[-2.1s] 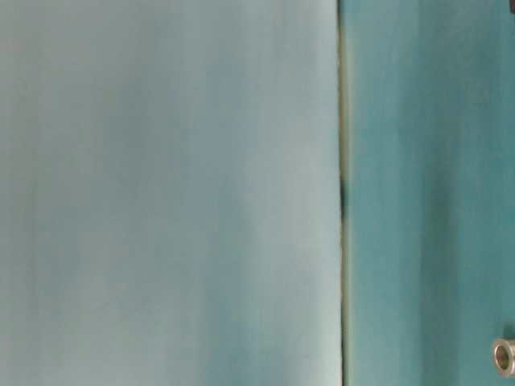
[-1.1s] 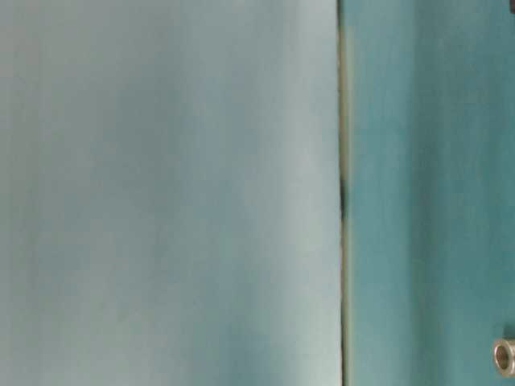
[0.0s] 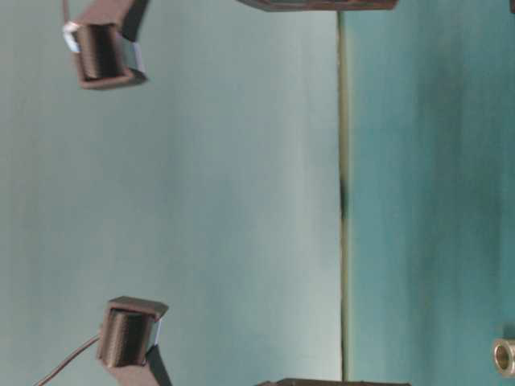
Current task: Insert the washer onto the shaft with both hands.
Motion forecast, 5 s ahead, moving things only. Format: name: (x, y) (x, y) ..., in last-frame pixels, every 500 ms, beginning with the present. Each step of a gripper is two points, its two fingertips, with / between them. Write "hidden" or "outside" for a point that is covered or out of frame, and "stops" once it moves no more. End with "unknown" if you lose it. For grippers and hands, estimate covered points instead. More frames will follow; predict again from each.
left gripper: outside outside (433, 365)/(475, 384) (445, 357)/(492, 384) (472, 352)/(513, 381) (486, 348)/(513, 374) (492, 348)/(513, 373) stops
right gripper: (397, 2)/(443, 0) (406, 15)/(455, 0) (416, 28)/(467, 0) (434, 29)/(488, 0) (452, 29)/(502, 0) (478, 24)/(513, 0) (490, 20)/(513, 0) (498, 19)/(513, 0) (506, 19)/(513, 0) stops

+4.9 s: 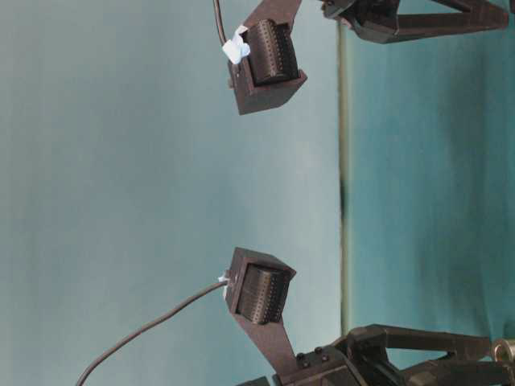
silver ring washer: (506, 357) (506, 357) (506, 357) (506, 357) (506, 357) (509, 359) (512, 361) (512, 361) (510, 360) (475, 334) (440, 309)
threaded metal shaft: (513, 5) (513, 5) (513, 5) (513, 5) (513, 5) (513, 5) hidden hidden (513, 17) (486, 31) (459, 46)
left gripper: (491, 346)/(513, 371) (492, 343)/(513, 369) (492, 343)/(513, 369) (492, 343)/(513, 369) (492, 343)/(513, 369) (499, 348)/(513, 368) (507, 353)/(513, 367) (507, 353)/(513, 367) (505, 351)/(513, 365) (472, 328)/(483, 341) (439, 304)/(453, 316)
right gripper: (508, 18)/(513, 0) (508, 18)/(513, 0) (508, 15)/(513, 0) (509, 13)/(513, 0) (509, 13)/(513, 0) (512, 14)/(513, 0) (513, 15)/(513, 1) (513, 15)/(513, 2) (513, 16)/(513, 5) (493, 23)/(498, 14) (472, 30)/(481, 24)

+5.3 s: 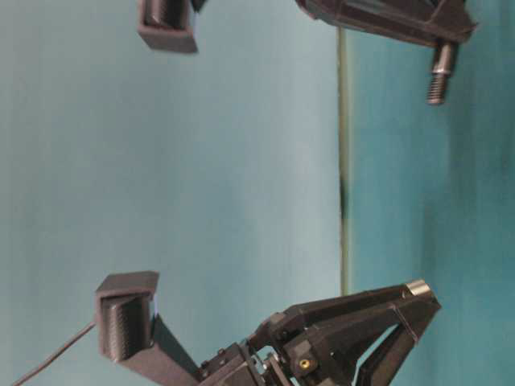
silver ring washer: (422, 295) (385, 263) (364, 247) (366, 226) (369, 205) (372, 188) (380, 172) (387, 159) (393, 150) (397, 138) (403, 130)
threaded metal shaft: (445, 54) (445, 58) (417, 84) (418, 92) (420, 100) (420, 106) (420, 109) (420, 112) (418, 116) (419, 115) (426, 109)
left gripper: (421, 292)/(436, 302) (385, 261)/(395, 263) (366, 245)/(375, 247) (368, 223)/(376, 224) (370, 201)/(379, 200) (374, 184)/(382, 182) (382, 167)/(391, 164) (389, 153)/(399, 149) (395, 144)/(405, 140) (398, 133)/(408, 129) (405, 125)/(414, 121)
right gripper: (460, 34)/(472, 30) (462, 41)/(474, 39) (438, 69)/(448, 72) (440, 78)/(449, 80) (441, 86)/(451, 88) (443, 92)/(453, 95) (443, 95)/(453, 98) (444, 99)/(453, 101) (443, 102)/(452, 105) (443, 101)/(453, 105) (451, 97)/(461, 99)

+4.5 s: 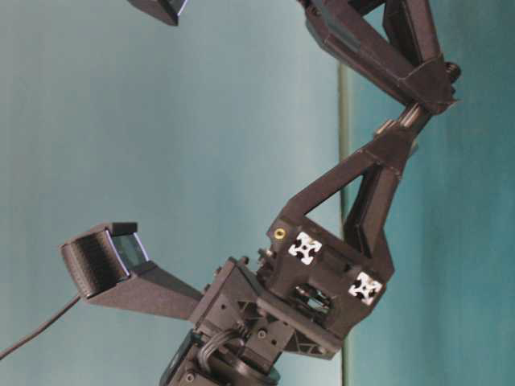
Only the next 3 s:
silver ring washer: (397, 138) (403, 130) (417, 117) (426, 118) stops
left gripper: (398, 133)/(408, 129) (405, 124)/(415, 120) (419, 111)/(429, 106) (424, 109)/(439, 104) (402, 151)/(420, 152) (363, 221)/(383, 229) (325, 291)/(345, 306)
right gripper: (443, 101)/(453, 105) (451, 97)/(461, 99) (449, 98)/(460, 101) (452, 98)/(463, 101) stops

